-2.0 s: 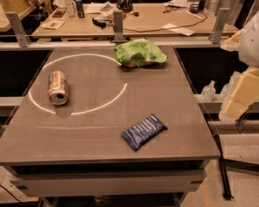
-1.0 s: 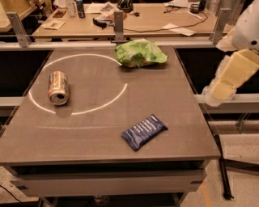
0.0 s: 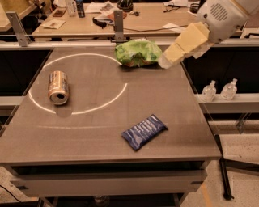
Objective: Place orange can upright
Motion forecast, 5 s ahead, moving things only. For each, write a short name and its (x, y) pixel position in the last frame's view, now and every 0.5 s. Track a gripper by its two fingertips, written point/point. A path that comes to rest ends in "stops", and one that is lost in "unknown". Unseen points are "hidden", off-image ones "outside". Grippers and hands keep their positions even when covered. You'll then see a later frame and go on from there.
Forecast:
robot gripper: (163, 64)/(197, 56) (145, 53)/(185, 50) (139, 53)/(183, 49) (119, 63)/(172, 56) (103, 68)/(158, 61) (87, 69)/(143, 62) (72, 66)/(129, 59) (62, 67)/(119, 60) (51, 68)/(110, 61) (31, 70)/(91, 60) (24, 75)/(83, 64)

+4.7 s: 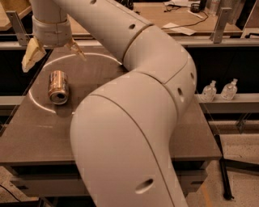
orange can: (58, 88) (58, 88) (58, 88) (59, 87) (62, 85) (65, 84) (71, 82) (86, 79) (105, 77) (108, 77) (110, 77)
robot gripper: (25, 70)/(85, 59) (24, 77)/(82, 66) (23, 85)/(79, 73) (35, 87)/(82, 78) (49, 87)/(75, 84) (54, 87)/(78, 83) (59, 84)/(83, 81) (74, 80)/(98, 80) (93, 76)/(116, 81) (96, 74)/(119, 83) (100, 72)/(122, 85)

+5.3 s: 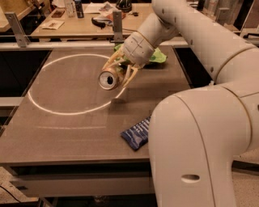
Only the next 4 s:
orange can: (112, 78) (118, 79) (123, 81) (127, 85) (128, 91) (128, 96) (129, 98) (130, 98) (132, 98)
robot gripper: (102, 71)/(123, 86) (111, 74)/(126, 91) (119, 76)/(129, 96) (125, 80)/(130, 102) (126, 87)/(128, 107) (127, 92)/(127, 110) (128, 94)/(126, 112) (130, 92)/(127, 115) (133, 87)/(129, 123)

